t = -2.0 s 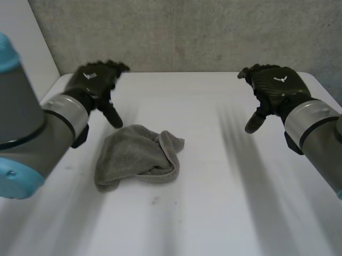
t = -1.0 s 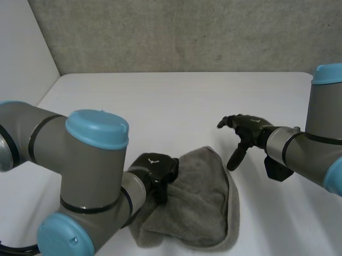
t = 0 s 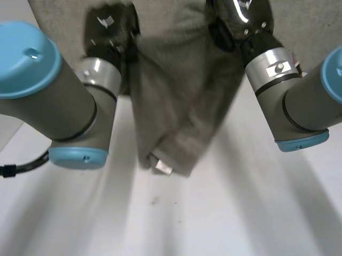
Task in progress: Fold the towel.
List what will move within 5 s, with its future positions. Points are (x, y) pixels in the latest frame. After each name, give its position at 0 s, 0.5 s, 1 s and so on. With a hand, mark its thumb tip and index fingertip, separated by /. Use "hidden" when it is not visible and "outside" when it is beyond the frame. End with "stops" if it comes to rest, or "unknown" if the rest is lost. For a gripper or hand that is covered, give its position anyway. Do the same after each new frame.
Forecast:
grey towel: (179, 90) (158, 139) (161, 158) (163, 160) (162, 159) (113, 148) (90, 143) (75, 137) (117, 102) (191, 99) (193, 159)
left robot hand: (130, 56)/(137, 36) (144, 173)/(154, 145) (155, 179)/(167, 125) (188, 155)/(203, 125) (184, 156)/(197, 141) (81, 131)/(90, 109) (45, 125)/(55, 104) (25, 115)/(37, 91) (38, 85)/(48, 61) (98, 90)/(106, 71) (114, 165)/(114, 121)
right robot hand: (227, 47)/(211, 24) (212, 142)/(204, 121) (227, 182)/(212, 141) (259, 181)/(251, 135) (259, 183)/(250, 138) (235, 177)/(220, 134) (183, 153)/(170, 113) (149, 136)/(137, 109) (189, 74)/(181, 54) (238, 60)/(229, 32) (226, 186)/(211, 150)

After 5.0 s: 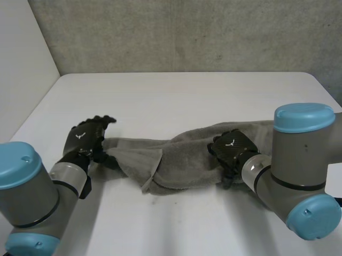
grey towel: (193, 159) (194, 159) (194, 159) (194, 159) (194, 158) (195, 158) (198, 153) (192, 125) (180, 81) (168, 38) (165, 75)
left robot hand: (114, 165)/(114, 121) (147, 166)/(159, 113) (151, 163)/(154, 127) (90, 148)/(90, 107) (128, 179)/(150, 131) (140, 174)/(155, 152) (137, 165)/(149, 150) (116, 125)/(128, 111) (91, 66)/(103, 56) (67, 8)/(77, 1) (80, 63)/(88, 42)
right robot hand: (226, 186)/(211, 150) (243, 204)/(230, 159) (259, 188)/(244, 156) (254, 182)/(246, 162) (256, 175)/(250, 155) (265, 168)/(258, 149) (271, 161)/(264, 142) outside outside outside outside

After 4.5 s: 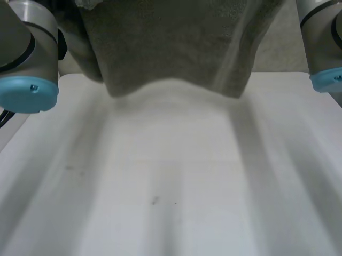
grey towel: (168, 38) (165, 75) (161, 112) (158, 141) (158, 141) (158, 141) (159, 141) (176, 114) (190, 145) (174, 37) (171, 76)
left robot hand: (67, 8)/(77, 1) (80, 63)/(88, 42) (92, 117)/(98, 82) (101, 161)/(108, 119) (95, 159)/(113, 135) (92, 161)/(107, 141) (89, 162)/(102, 146) (28, 109)/(36, 93) (67, 116)/(71, 103) (52, 3)/(60, 0) (61, 61)/(67, 55)
right robot hand: outside outside outside (250, 180)/(239, 157) (251, 180)/(240, 157) (251, 179)/(240, 156) (251, 178)/(241, 155) (301, 99)/(297, 77) (297, 88)/(287, 74) outside outside

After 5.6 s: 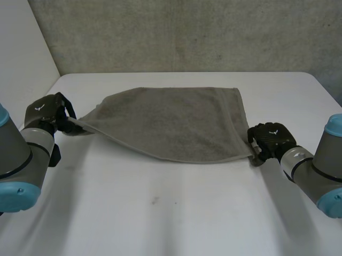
grey towel: (168, 122) (168, 119) (167, 115) (179, 141) (184, 152) (179, 146) stops
left robot hand: (72, 129)/(74, 118) (71, 128)/(73, 117) (71, 128)/(73, 117) (66, 172)/(72, 161) (72, 168)/(80, 153) (87, 137)/(90, 123) (94, 134)/(95, 106) (88, 121)/(86, 72) (90, 152)/(89, 99) (94, 155)/(92, 102) (94, 157)/(92, 103)
right robot hand: (256, 162)/(251, 140) (257, 151)/(254, 132) (264, 135)/(263, 121) (304, 158)/(293, 138) (315, 150)/(302, 131) (265, 119)/(256, 103) (261, 114)/(252, 93) (268, 112)/(263, 75) (285, 162)/(280, 138) (287, 158)/(281, 143) (289, 154)/(283, 140)

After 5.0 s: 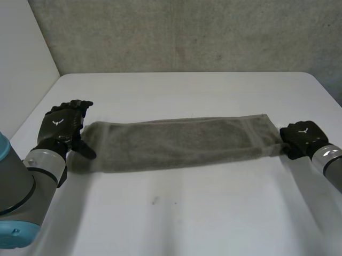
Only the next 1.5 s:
grey towel: (179, 143) (213, 149) (216, 152) (198, 153)
right robot hand: (289, 154)/(283, 140) (295, 122)/(288, 103) (277, 130)/(268, 103) (244, 165)/(231, 127)

